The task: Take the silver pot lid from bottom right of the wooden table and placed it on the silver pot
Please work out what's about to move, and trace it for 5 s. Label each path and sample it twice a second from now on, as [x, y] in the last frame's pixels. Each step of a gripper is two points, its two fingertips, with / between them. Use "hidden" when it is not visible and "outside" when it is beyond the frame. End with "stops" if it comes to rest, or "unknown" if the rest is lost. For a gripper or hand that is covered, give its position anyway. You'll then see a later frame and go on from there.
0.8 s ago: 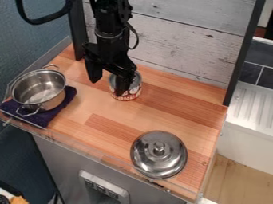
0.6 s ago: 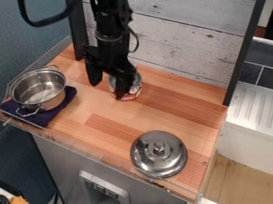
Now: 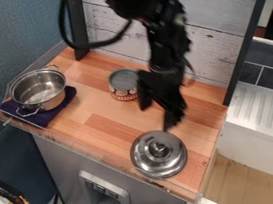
silver pot lid: [159, 154] [159, 154] [159, 154] [159, 153] [145, 129] [113, 106] [80, 94] [53, 85] [43, 85] [41, 85] [38, 86]
black robot gripper: [142, 110]/[165, 131] [143, 138]/[162, 160] [150, 146]/[160, 157] [153, 149]/[159, 156] [139, 125]/[146, 131] [106, 103]/[114, 107] [74, 92]/[82, 94] [47, 84]/[56, 85] [37, 83]/[46, 84] [34, 83]/[44, 83] [27, 84]/[42, 85]

